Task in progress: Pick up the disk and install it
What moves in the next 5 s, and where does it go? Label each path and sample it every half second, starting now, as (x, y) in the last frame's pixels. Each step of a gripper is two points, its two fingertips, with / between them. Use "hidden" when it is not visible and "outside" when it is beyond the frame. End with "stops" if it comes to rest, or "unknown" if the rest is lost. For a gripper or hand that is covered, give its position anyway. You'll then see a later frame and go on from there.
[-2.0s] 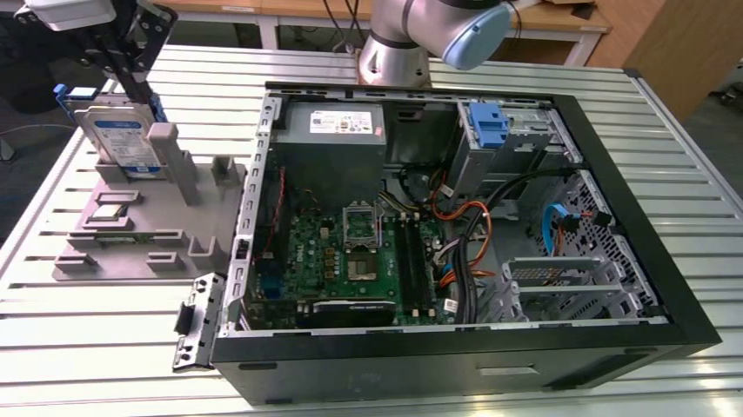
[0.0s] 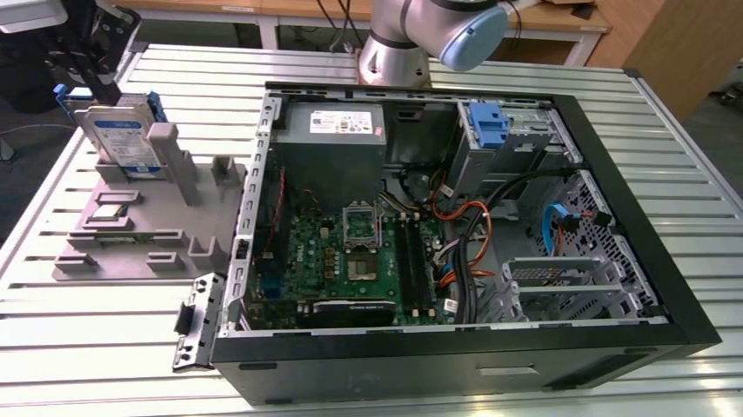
gripper: (113, 101)/(113, 101) (107, 101)/(106, 101) (99, 102)/(99, 102) (91, 102)/(91, 102) stops

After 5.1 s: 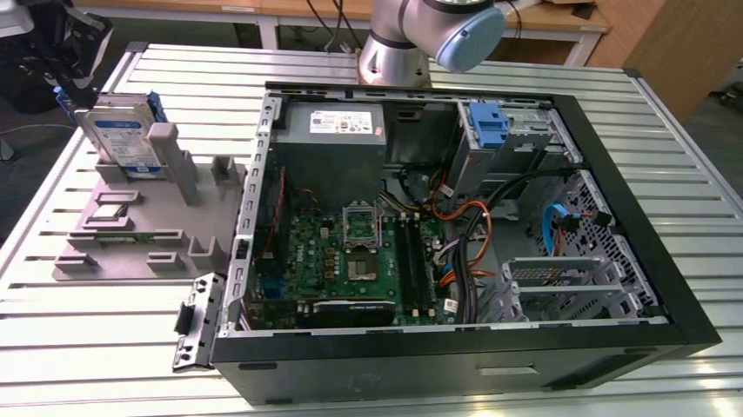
gripper: (90, 104)/(90, 104) (92, 102)/(92, 102) (92, 102)/(92, 102) (93, 101)/(93, 101) (94, 99)/(94, 99) (96, 97)/(95, 97) (96, 97)/(95, 97) (96, 96)/(96, 96) (97, 95)/(97, 95) (100, 92)/(99, 92) (103, 89)/(102, 89)

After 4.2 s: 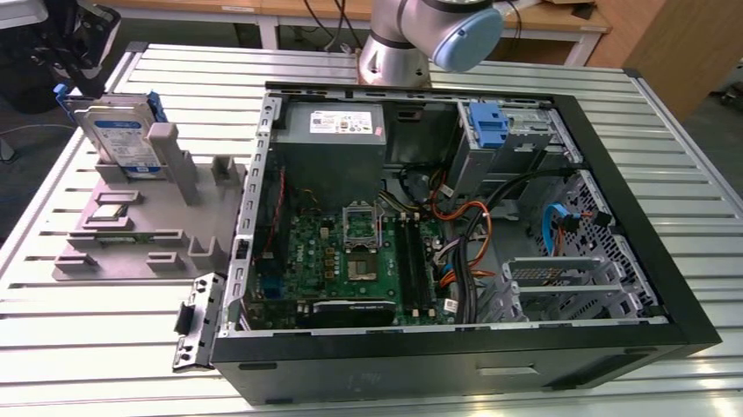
gripper: (98, 94)/(98, 94) (101, 91)/(101, 91) (103, 88)/(103, 88) (105, 86)/(105, 86) stops

